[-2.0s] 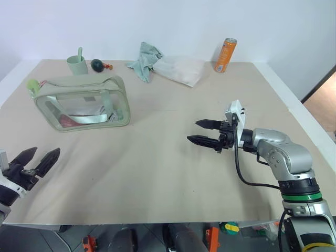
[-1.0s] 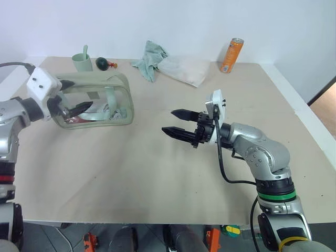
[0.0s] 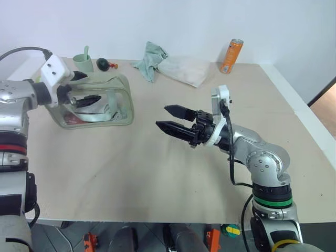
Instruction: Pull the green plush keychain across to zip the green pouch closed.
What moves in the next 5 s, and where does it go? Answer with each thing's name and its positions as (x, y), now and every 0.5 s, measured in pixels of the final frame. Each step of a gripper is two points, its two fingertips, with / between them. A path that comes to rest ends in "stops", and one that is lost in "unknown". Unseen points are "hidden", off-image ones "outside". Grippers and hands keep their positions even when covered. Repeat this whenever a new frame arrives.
green zip pouch with clear window: (86, 101) (87, 101) (102, 106) (126, 113) (149, 123) stops
green plush keychain: hidden (38, 87) (55, 90) (81, 94) (104, 98) (104, 100) (104, 100) (104, 100) (104, 100) (107, 100) (109, 86)
left gripper: (88, 76)/(102, 97) (99, 87)/(104, 98) (113, 95)/(117, 100) (136, 102)/(140, 108) (159, 110)/(161, 119) (142, 61)/(150, 76) (83, 93)/(88, 102) (85, 99)/(88, 104) (91, 100)/(92, 101) (106, 105)/(107, 107) (107, 82)/(108, 85)
right gripper: (164, 107)/(155, 123) (167, 102)/(158, 115) (182, 97)/(171, 110) (203, 91)/(191, 104) (220, 87)/(206, 99) (218, 88)/(205, 101) (195, 114)/(186, 133) (190, 119)/(183, 130) (185, 123)/(181, 128) stops

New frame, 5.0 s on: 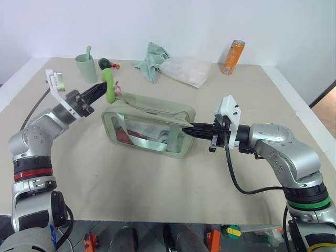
green zip pouch with clear window: (149, 125) (149, 125) (149, 125) (148, 126) (150, 127) (159, 130) (166, 132) (170, 133) stops
green plush keychain: (109, 86) (138, 96) (139, 98) (139, 98) (140, 99) (149, 102) (157, 106) (160, 108) (161, 109) (161, 108) (165, 106)
left gripper: (107, 82)/(108, 85) (136, 88)/(139, 91) (121, 84)/(129, 90) (94, 106)/(100, 112) (109, 121)/(116, 127) (121, 128)/(125, 130) (128, 131)/(132, 134) (131, 133)/(135, 135) (131, 134)/(135, 137) (130, 133)/(134, 136) (131, 132)/(135, 134)
right gripper: (186, 124)/(182, 130) (186, 124)/(182, 130) (186, 125)/(181, 130) (185, 125)/(181, 130) (187, 124)/(182, 130) (197, 121)/(190, 132) (216, 76)/(208, 95) (169, 82)/(158, 100) (161, 92)/(152, 111) (171, 97)/(163, 107) (174, 97)/(168, 104)

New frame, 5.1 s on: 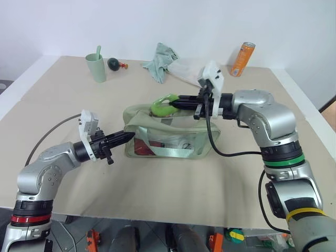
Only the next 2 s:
green plush keychain: (165, 106) (220, 97) (229, 130) (219, 139) (215, 143)
left gripper: (131, 132)/(135, 134) (132, 130)/(137, 132) (135, 129)/(139, 132) (132, 126)/(137, 129) (124, 117)/(131, 122)
right gripper: (174, 97)/(169, 103) (230, 90)/(225, 95) (235, 124)/(231, 128) (227, 126)/(222, 133) (250, 114)/(238, 125)

